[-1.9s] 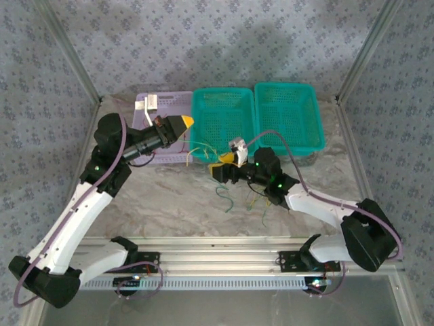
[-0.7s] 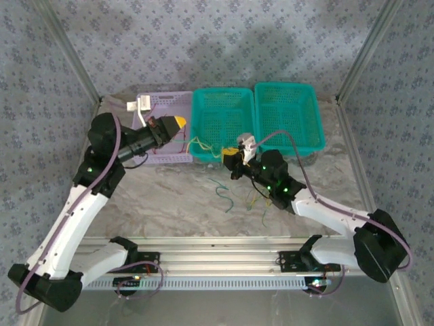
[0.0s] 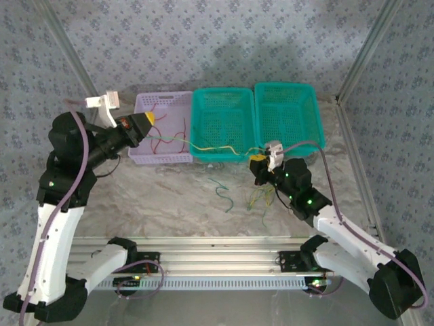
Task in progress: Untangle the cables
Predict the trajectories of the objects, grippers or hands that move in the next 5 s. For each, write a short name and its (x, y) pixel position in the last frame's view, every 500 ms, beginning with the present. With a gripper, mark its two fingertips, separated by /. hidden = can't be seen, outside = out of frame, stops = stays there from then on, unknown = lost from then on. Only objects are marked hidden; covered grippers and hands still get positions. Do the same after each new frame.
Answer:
yellow cable: (216, 147) (95, 128) (108, 136) (121, 142) (132, 147) (171, 157) (201, 161) (213, 159) (229, 153) (251, 144) (273, 136)
green cable: (189, 143) (111, 136) (125, 145) (137, 148) (149, 151) (183, 158) (207, 158) (216, 152) (221, 148) (226, 144) (230, 140)
robot's left gripper: (151, 115)/(152, 115) (100, 115)/(100, 115) (122, 122)/(123, 122) (130, 124)/(130, 124) (133, 125)/(134, 125) (177, 132)/(178, 131) (207, 133)/(207, 133) (214, 130)/(215, 130) (202, 130)/(220, 129) (196, 131)/(216, 132) (198, 142)/(218, 143)
robot's right gripper: (250, 158)/(251, 157) (263, 156)/(264, 156) (242, 137)/(243, 137) (226, 132)/(230, 131) (226, 140)/(234, 138) (221, 156)/(232, 148) (214, 167)/(224, 155) (214, 162)/(214, 162) (234, 149)/(234, 149) (283, 107)/(284, 107) (282, 103)/(283, 103)

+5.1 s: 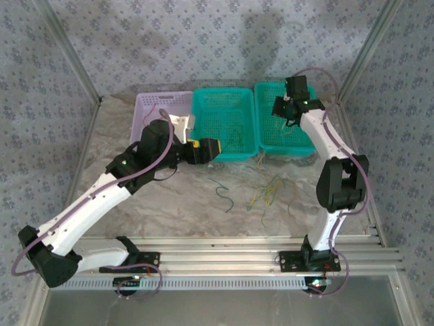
yellow cable: (270, 192) (270, 192) (270, 192) (270, 192) (270, 192) (270, 192) (270, 192) (270, 192) (270, 190) (267, 184) (261, 177)
green cable: (266, 198) (266, 198) (266, 198) (266, 198) (266, 198) (266, 198) (266, 198) (266, 198) (266, 196) (265, 190) (263, 181)
robot's left gripper: (199, 144)/(219, 144) (211, 153)/(230, 154) (242, 172)/(259, 177) (256, 173)/(273, 179) (260, 174)/(273, 178) (269, 171)/(272, 172) (251, 173)/(265, 179) (259, 167)/(267, 170) (262, 169)/(262, 169) (267, 147)/(267, 147) (259, 146)/(259, 146)
robot's right gripper: (281, 108)/(281, 108) (277, 111)/(288, 114) (279, 106)/(292, 111) (280, 106)/(293, 111) (279, 108)/(292, 113) (280, 114)/(293, 118) (282, 117)/(296, 121) (281, 120)/(295, 124) (280, 132)/(294, 136) (279, 165)/(292, 169) (276, 167)/(288, 171)

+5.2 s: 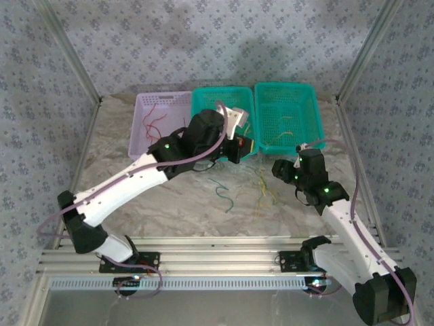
yellow cable: (259, 174) (234, 161) (218, 156) (215, 156) (214, 156) (213, 156) (206, 154) (177, 146) (145, 141) (167, 156) (186, 169)
yellow cable: (263, 192) (235, 192) (216, 195) (214, 196) (214, 196) (216, 196) (231, 189) (263, 176) (281, 172) (280, 153) (278, 125)
yellow cable: (268, 194) (240, 195) (221, 198) (217, 200) (218, 200) (222, 200) (242, 193) (279, 181) (305, 179) (309, 180) (310, 181)
green cable: (262, 177) (237, 171) (222, 168) (218, 167) (218, 167) (217, 167) (210, 160) (176, 143) (136, 131) (154, 134) (178, 142)
robot's left gripper: (252, 143)/(252, 143) (226, 138)/(226, 138) (214, 136)/(214, 136) (212, 135)/(212, 135) (211, 136)/(211, 136) (211, 137)/(211, 137) (196, 136)/(196, 136) (155, 133)/(155, 133) (137, 129)/(137, 129) (158, 133)/(158, 133) (181, 138)/(181, 138)
robot's right gripper: (276, 165)/(288, 169) (270, 175)/(281, 179) (248, 188)/(258, 190) (227, 186)/(236, 189) (223, 184)/(230, 186) (224, 186)/(228, 188) (240, 175)/(240, 175) (281, 164)/(281, 165) (305, 162)/(305, 162) (302, 147)/(302, 147) (298, 104)/(298, 104)

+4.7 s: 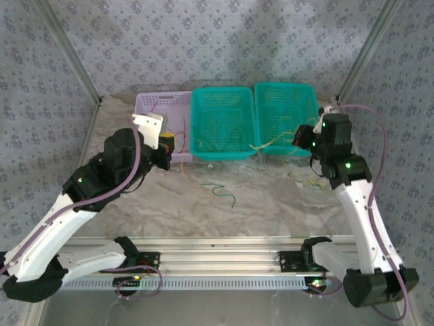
yellow cable: (183, 164) (189, 172) (194, 178) (198, 183) (202, 186) (204, 187) (218, 153) (245, 135) (268, 114) (278, 102) (279, 111)
yellow cable: (279, 139) (277, 115) (277, 115) (277, 120) stops
green cable: (168, 137) (184, 145) (192, 147) (198, 149) (204, 150) (210, 151) (224, 131) (255, 95) (279, 67) (287, 58) (287, 66)
robot's left gripper: (172, 136)/(172, 136) (186, 141)/(186, 141) (192, 145)/(192, 145) (195, 147)/(195, 147) (198, 147)/(198, 147) (201, 147)/(201, 147) (224, 120)/(224, 120) (253, 49)/(253, 49) (283, 57)/(283, 57) (283, 30)/(283, 30) (284, 53)/(284, 53)
robot's right gripper: (300, 130)/(300, 130) (292, 96)/(292, 96) (288, 103)/(288, 103) (291, 105)/(293, 106) (294, 104)/(302, 108) (306, 128)/(318, 135) (303, 166)/(316, 173) (303, 176)/(314, 184) stops

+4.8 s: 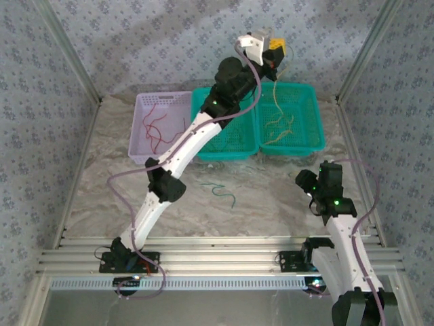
yellow cable: (279, 107) (279, 117) (279, 123) (279, 128) stops
green cable: (287, 59) (288, 77) (289, 93) (290, 108) (290, 121) (288, 120) stops
robot's left gripper: (282, 41)/(282, 41) (285, 59)/(285, 59) (293, 93)/(293, 93) (293, 105)/(296, 107) (289, 105)/(307, 114) (289, 91)/(310, 101) (261, 84)/(285, 94) (225, 114)/(250, 122) (197, 126)/(223, 132) (164, 141)/(191, 142) (158, 151)/(185, 150)
robot's right gripper: (302, 176)/(313, 184) (302, 176)/(313, 183) (301, 178)/(312, 185) (301, 178)/(312, 186) (301, 180)/(312, 187) (304, 182)/(316, 193) (308, 181)/(319, 195) (313, 175)/(321, 189) (312, 172)/(318, 184) (311, 173)/(314, 179) (310, 173)/(311, 174)

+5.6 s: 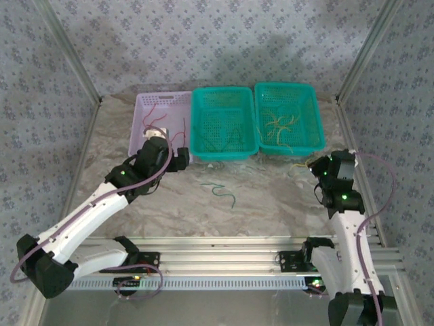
green cable: (222, 192) (222, 192) (222, 192) (222, 192) (222, 192) (222, 192) (222, 192) (222, 192) (220, 192) (214, 192) (206, 192)
yellow cable: (302, 167) (289, 143) (281, 128) stops
robot's left gripper: (155, 152)/(182, 151) (157, 159)/(183, 156) (161, 165)/(186, 162) (166, 171)/(190, 167) (171, 177)/(194, 173) (182, 182)/(205, 178) (194, 185)/(215, 182) (202, 185)/(222, 181) (206, 186)/(218, 184) (207, 184)/(214, 183) (202, 182)/(206, 181)
robot's right gripper: (319, 162)/(319, 162) (306, 134)/(306, 134) (297, 118)/(297, 118) (291, 117)/(291, 117) (286, 115)/(293, 119) (272, 117)/(282, 122) (276, 121)/(286, 126) (277, 123)/(288, 128) (276, 125)/(287, 130) (276, 129)/(287, 134) (274, 130)/(285, 135)

